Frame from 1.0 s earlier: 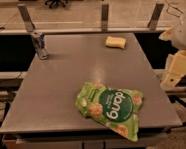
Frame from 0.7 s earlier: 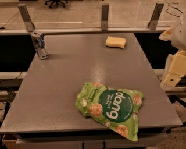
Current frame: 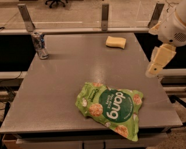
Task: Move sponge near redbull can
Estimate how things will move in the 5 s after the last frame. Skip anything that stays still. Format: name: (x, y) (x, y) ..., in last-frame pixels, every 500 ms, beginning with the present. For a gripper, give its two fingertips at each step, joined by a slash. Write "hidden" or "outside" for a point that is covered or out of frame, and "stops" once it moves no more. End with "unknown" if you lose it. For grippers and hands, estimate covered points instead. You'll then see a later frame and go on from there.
yellow sponge: (116, 42) (116, 42) (116, 42) (116, 42) (116, 42) (116, 42) (116, 42) (115, 43) (114, 43) (109, 43) (101, 41)
robot gripper: (149, 75)/(149, 32) (136, 61)/(141, 25) (130, 54)/(139, 21) (124, 52)/(134, 21) (116, 51)/(128, 24) (109, 51)/(123, 30) (109, 52)/(122, 33) (112, 52)/(122, 37) (114, 47)/(118, 40) (110, 47)/(113, 39) (102, 45)/(105, 37)

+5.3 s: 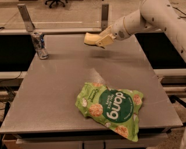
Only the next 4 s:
yellow sponge: (95, 40) (85, 43) (75, 46) (67, 48) (65, 50) (62, 51) (62, 52) stops
robot gripper: (97, 44)/(99, 35) (87, 47)/(89, 38) (78, 49)/(80, 40) (69, 52)/(71, 43) (66, 54)/(68, 45) (65, 55)/(67, 45) (66, 57)/(71, 42) (70, 59)/(78, 37) (83, 54)/(94, 29)

